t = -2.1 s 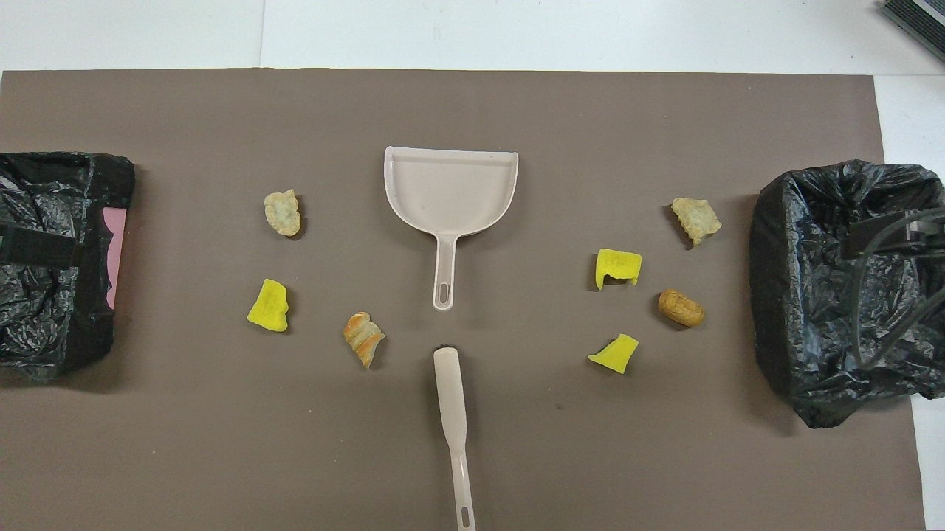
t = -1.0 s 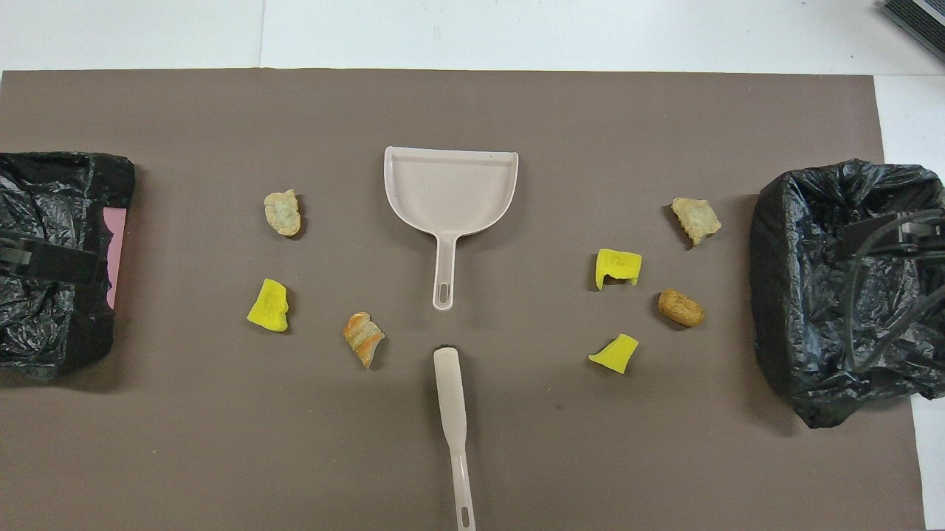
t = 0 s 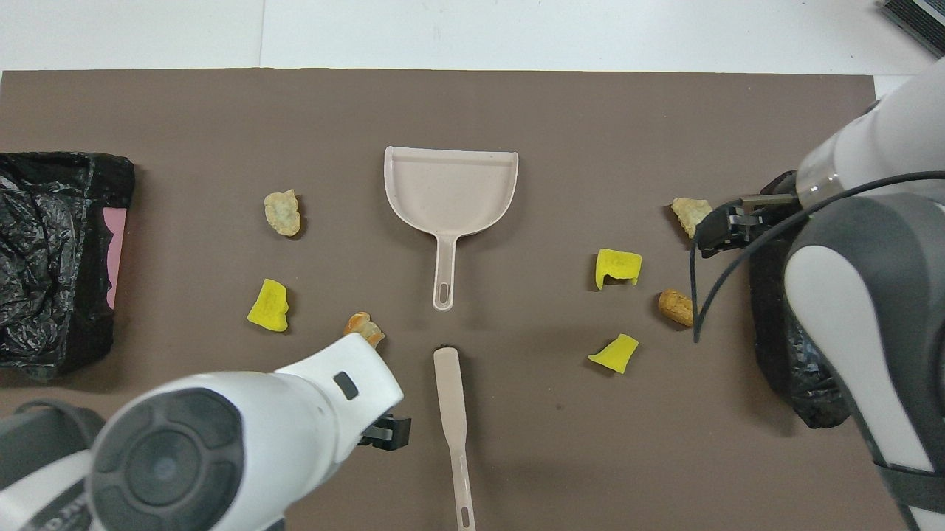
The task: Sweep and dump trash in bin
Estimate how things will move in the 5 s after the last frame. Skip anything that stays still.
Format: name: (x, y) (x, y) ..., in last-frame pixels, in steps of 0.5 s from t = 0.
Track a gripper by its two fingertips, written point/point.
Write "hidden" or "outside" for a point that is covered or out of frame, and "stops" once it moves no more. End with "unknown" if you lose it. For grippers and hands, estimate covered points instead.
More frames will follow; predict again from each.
beige dustpan: (450, 209) (450, 209) (450, 209) (450, 209) (451, 208) (453, 198) (486, 163) (492, 167) (483, 239) (488, 291) (493, 319)
beige hand brush: (455, 438) (455, 438) (455, 438) (455, 438) (455, 438) (455, 438) (438, 428) (366, 364) (254, 299) (210, 303) (202, 325)
robot's left gripper: (382, 419)/(306, 408) (455, 466)/(387, 461) (485, 482)/(425, 482) (489, 476)/(434, 478) (482, 481)/(441, 484) (467, 483)/(451, 484) (450, 474)/(434, 474) (374, 404)/(357, 405) (260, 342)/(243, 343) (146, 333)/(128, 332) (169, 364)/(153, 363)
robot's right gripper: (780, 247)/(707, 249) (628, 247)/(563, 246) (528, 250)/(468, 244) (474, 269)/(419, 266) (456, 272)/(430, 271) (456, 262)/(438, 260) (499, 235)/(479, 234) (545, 236)/(526, 244) (564, 281)/(552, 296) (579, 321)/(576, 340) (580, 320)/(579, 339)

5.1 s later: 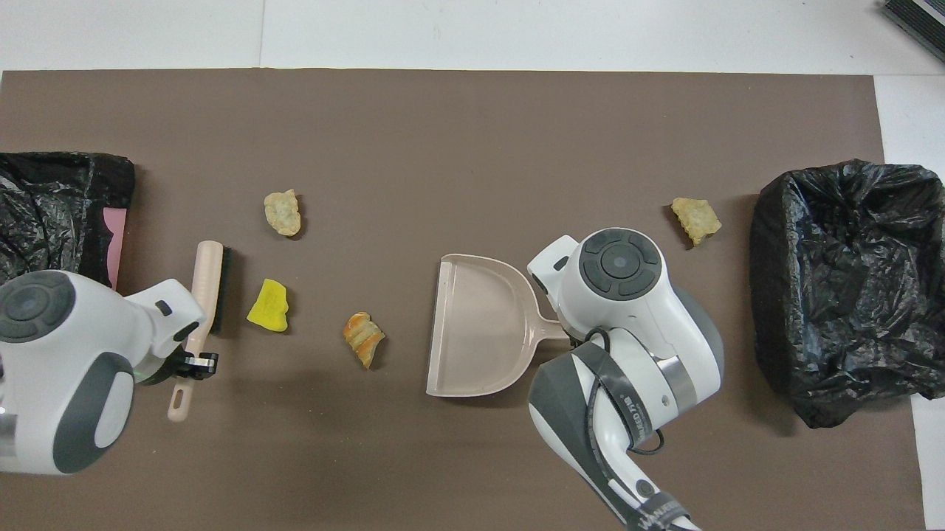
beige dustpan: (495, 326) (484, 327) (474, 329) (472, 329) (475, 326) (479, 323) (484, 319) (483, 319) (483, 319) (487, 318) (498, 315)
beige hand brush: (199, 330) (289, 355) (363, 382) (410, 385) (339, 320) (255, 248) (205, 224) (233, 256) (297, 301) (375, 331) (416, 342)
pale pastry piece: (282, 212) (282, 212) (282, 212) (282, 212) (282, 212) (282, 212) (282, 212) (292, 220) (351, 271) (415, 301) (458, 311)
yellow sponge chunk: (267, 305) (326, 317) (396, 334) (443, 334) (450, 331) (454, 327) (459, 323) (458, 323) (458, 323) (466, 321) (486, 317)
striped croissant piece: (363, 339) (377, 345) (425, 369) (453, 373) (456, 370) (458, 366) (463, 362) (461, 363) (461, 363) (465, 363) (476, 360)
robot's left gripper: (196, 371)/(180, 370) (294, 393)/(278, 394) (371, 421)/(356, 422) (423, 430)/(407, 431) (368, 372)/(352, 374) (255, 290)/(239, 290) (197, 257)/(181, 255) (216, 293)/(202, 288) (282, 340)/(269, 333) (369, 376)/(355, 371) (421, 385)/(406, 383)
robot's right gripper: (578, 322)/(577, 340) (563, 318)/(563, 336) (552, 317)/(552, 336) (553, 317)/(553, 335) (557, 314)/(557, 332) (559, 312)/(559, 331) (563, 310)/(563, 328) (562, 311)/(562, 330) (563, 311)/(562, 330) (564, 312)/(564, 330) (578, 306)/(578, 324)

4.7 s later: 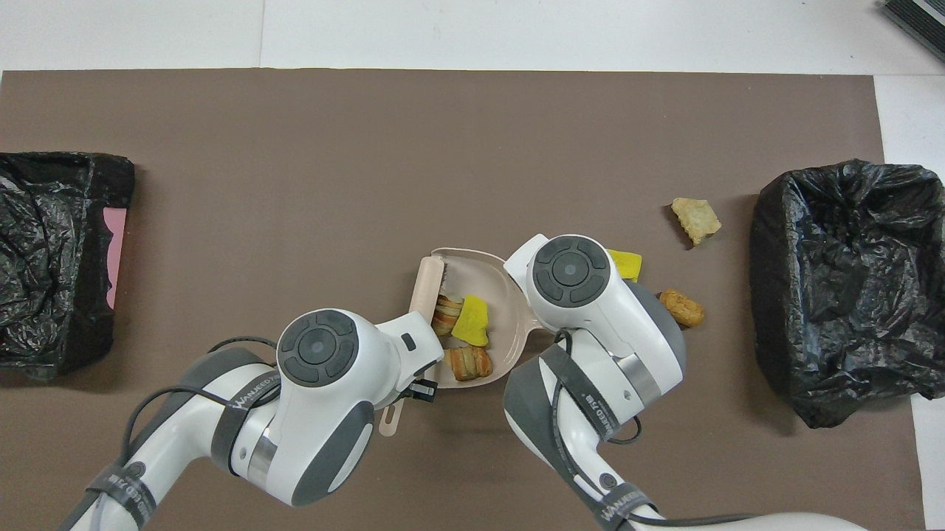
beige dustpan: (489, 317) (507, 311) (541, 283) (584, 255) (662, 235) (772, 237) (883, 269) (925, 285) (936, 289) (937, 292) (941, 307)
beige hand brush: (413, 345) (417, 342) (410, 377) (429, 434) (444, 470) (446, 480) stops
pale pastry piece: (446, 314) (470, 307) (502, 280) (543, 252) (615, 232) (721, 235) (833, 266) (896, 280) (923, 280) (909, 282) (869, 295)
yellow sponge chunk: (471, 320) (500, 312) (535, 284) (578, 257) (651, 238) (757, 241) (870, 272) (930, 283) hidden hidden (934, 307)
striped croissant piece: (467, 363) (487, 355) (523, 328) (565, 303) (636, 285) (740, 289) (849, 322) (911, 333) (932, 333) (919, 337) (888, 356)
robot's left gripper: (407, 387)/(393, 383) (419, 381)/(403, 379) (404, 402)/(388, 403) (437, 487)/(421, 487) (456, 526)/(440, 527) outside (476, 488)/(417, 494) (416, 377)/(352, 375) (315, 297)/(238, 288) (209, 273)/(123, 259) (130, 246)/(42, 235)
robot's right gripper: (568, 311)/(567, 329) (587, 299)/(588, 318) (622, 267)/(624, 285) (675, 232)/(678, 251) (753, 215)/(755, 235) (862, 217)/(864, 238) outside outside outside outside outside

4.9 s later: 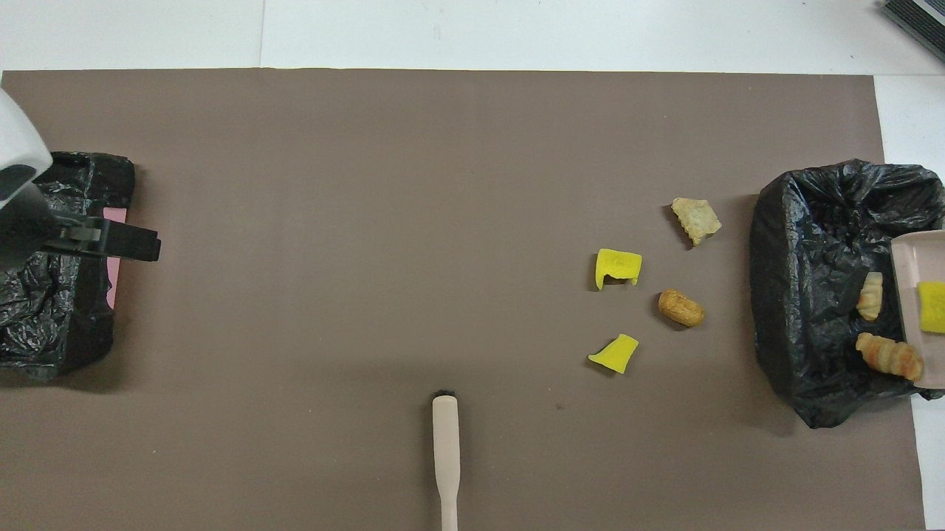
beige dustpan: (941, 308) (943, 302) (933, 297) (894, 286) (772, 264) (660, 246) (564, 236) (520, 242) (468, 253) (453, 248) (446, 245)
yellow sponge chunk: (936, 307) (926, 308) hidden hidden hidden hidden (908, 301) stops
robot's left gripper: (154, 249)/(65, 239) (90, 247)/outside (73, 259)/outside (70, 266)/outside (72, 267)/outside (69, 265)/outside (49, 264)/outside (47, 264)/outside (48, 267)/outside (49, 271)/outside (60, 265)/outside
robot's right gripper: outside outside outside outside (890, 256)/(891, 279) (753, 268)/(746, 287) (633, 296)/(618, 308) (564, 305)/(545, 308) (475, 318)/(456, 318) (464, 313)/(428, 313) (488, 363)/(426, 366)

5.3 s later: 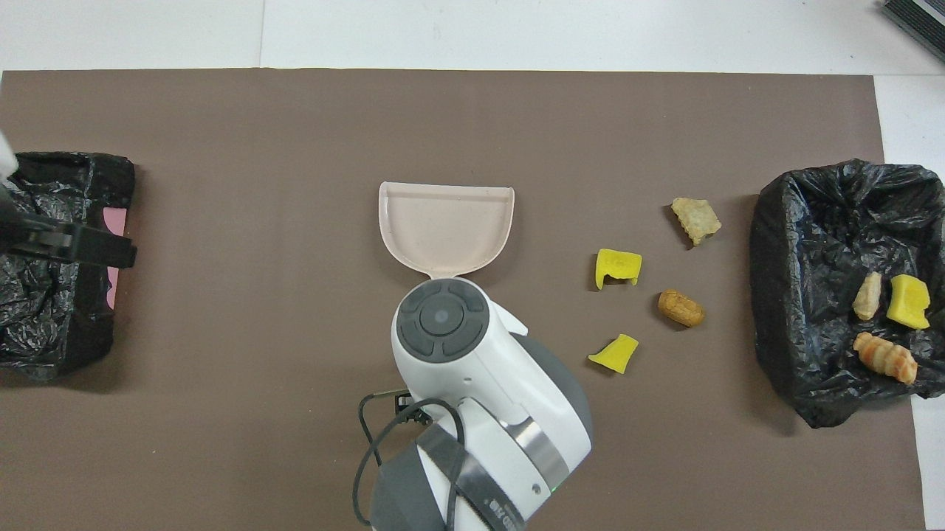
beige dustpan: (446, 245) (446, 245) (446, 245) (446, 245) (446, 245) (445, 244) (437, 242) (422, 249) (418, 268) (417, 286) (418, 303)
beige hand brush: hidden (446, 481) (446, 481) (446, 481) (446, 480) (464, 461) (514, 419) (593, 366) (694, 306) (758, 261) (734, 257)
robot's left gripper: (130, 254)/(41, 240) (323, 263)/(253, 245) (435, 281)/(375, 269) (457, 293)/(402, 283) (462, 305)/(409, 294) (439, 297)/(419, 292) (428, 291)/(411, 285) (382, 303)/(368, 290) (366, 311)/(356, 296) (354, 322)/(347, 305) (355, 335)/(351, 317)
robot's right gripper: (493, 408)/(429, 415) (487, 472)/(425, 478) (486, 513)/(429, 517) outside outside (461, 518)/(446, 518) (511, 479)/(495, 477) (592, 415)/(575, 412) (703, 353)/(686, 354) (804, 290)/(787, 296) (770, 285)/(755, 292)

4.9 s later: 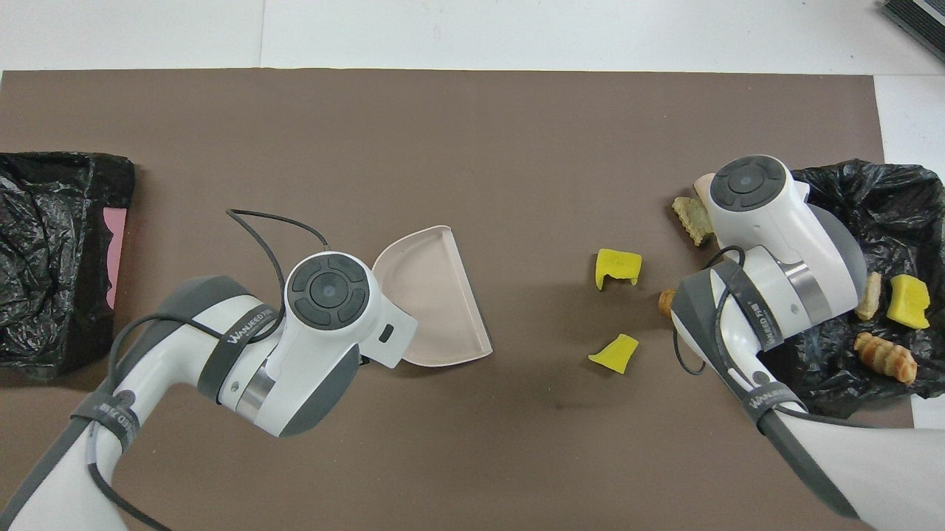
beige dustpan: (418, 301) (416, 310) (415, 313) (415, 313) (415, 313) (415, 313) (421, 315) (426, 319) stops
beige hand brush: (744, 255) (695, 267) (618, 291) (527, 322) (485, 337) (578, 324) (686, 325) (722, 360) (706, 391) (642, 380) (579, 375)
notched yellow sponge piece: (617, 267) (614, 268) (561, 285) (474, 315) (424, 334) (420, 338) (426, 340) (432, 345) (434, 349) stops
tan bread chunk: (692, 220) (648, 230) (576, 250) (487, 283) (441, 299) (434, 301) (438, 303) (443, 307) (446, 311) stops
brown nugget: (681, 308) hidden hidden (681, 308) (681, 308) hidden (681, 308) (681, 308) (667, 305) (605, 289) (551, 271)
yellow sponge wedge: (614, 353) (614, 353) hidden hidden hidden hidden (614, 353) (614, 353) (614, 353) (605, 353) (551, 358)
robot's left gripper: (353, 330)/(349, 312) (353, 338)/(349, 320) (352, 341)/(348, 322) (352, 341)/(348, 323) (352, 341)/(348, 323) (352, 341)/(348, 323) (357, 343)/(353, 325) (363, 348)/(359, 330) (366, 356)/(362, 339) stops
robot's right gripper: (777, 284)/(761, 291) (721, 299)/(706, 305) (640, 325)/(626, 330) (543, 361)/(529, 366) (499, 380)/(484, 383) (580, 366)/(564, 368) (694, 364)/(676, 364) (747, 406)/(730, 405) (717, 432)/(701, 431) (649, 420)/(633, 420) (569, 408)/(555, 409)

